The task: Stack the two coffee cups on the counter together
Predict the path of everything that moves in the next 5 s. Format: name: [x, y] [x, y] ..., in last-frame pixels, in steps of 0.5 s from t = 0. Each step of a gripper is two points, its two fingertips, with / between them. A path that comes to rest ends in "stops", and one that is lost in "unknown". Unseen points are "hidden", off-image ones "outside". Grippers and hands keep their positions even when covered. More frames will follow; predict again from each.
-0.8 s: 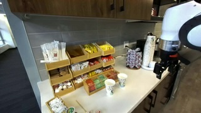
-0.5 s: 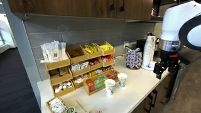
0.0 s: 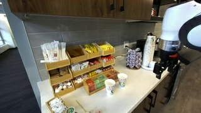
white patterned paper cup: [110, 87] [110, 87] [110, 87] [110, 87] [110, 87] [110, 87] [110, 87] [110, 86] [112, 81] [118, 73] [123, 69]
gripper: [169, 72]/[158, 78] [141, 79]/[130, 83] [133, 82]/[122, 86] [132, 82]/[121, 85] [125, 82]/[113, 83] [120, 83]/[109, 83] [119, 85]/[110, 85] [116, 85]/[114, 84] [116, 78]/[116, 77] [124, 69]/[123, 69] [129, 66]/[129, 66]

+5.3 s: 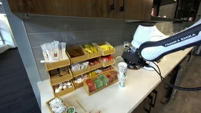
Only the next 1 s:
white patterned paper cup: [123, 69] [122, 76] [122, 79]
gripper: [128, 67]/[128, 67] [129, 70]/[125, 68] [132, 69]/[122, 65]

